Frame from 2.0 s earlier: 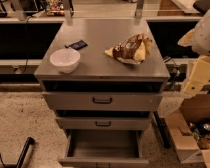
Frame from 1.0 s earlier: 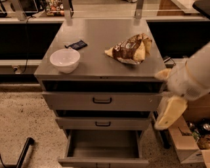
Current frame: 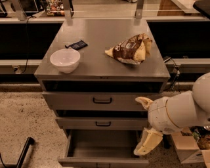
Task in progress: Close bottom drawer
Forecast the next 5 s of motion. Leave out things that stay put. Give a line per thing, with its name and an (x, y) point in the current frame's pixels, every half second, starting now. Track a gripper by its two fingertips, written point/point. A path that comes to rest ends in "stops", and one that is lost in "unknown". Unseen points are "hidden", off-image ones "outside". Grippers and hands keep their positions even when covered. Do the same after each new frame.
robot gripper with yellow fingers: (136, 99)/(135, 153) (143, 111)/(137, 160) (148, 122)/(143, 167) (146, 125)/(142, 167) (142, 130)/(138, 167) (137, 144)/(135, 167) (132, 155)/(132, 167) (130, 156)/(130, 167) (126, 163)/(126, 167) (124, 167)/(125, 167) (124, 167)/(124, 167)

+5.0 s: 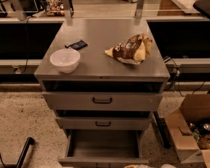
grey drawer with black handle: (103, 149) (103, 149) (103, 149) (103, 149) (103, 148) (103, 146) (103, 144) (103, 142) (103, 139) (103, 137) (103, 135)
robot gripper with yellow fingers: (124, 167)/(124, 167) (125, 167)/(126, 167) (125, 167)/(126, 167) (124, 167)/(125, 167) (123, 166)/(123, 167) (122, 163)/(122, 164) (121, 158)/(121, 160) (121, 155)/(121, 157) (122, 150)/(122, 152) (122, 145)/(122, 147) (121, 140)/(121, 142)

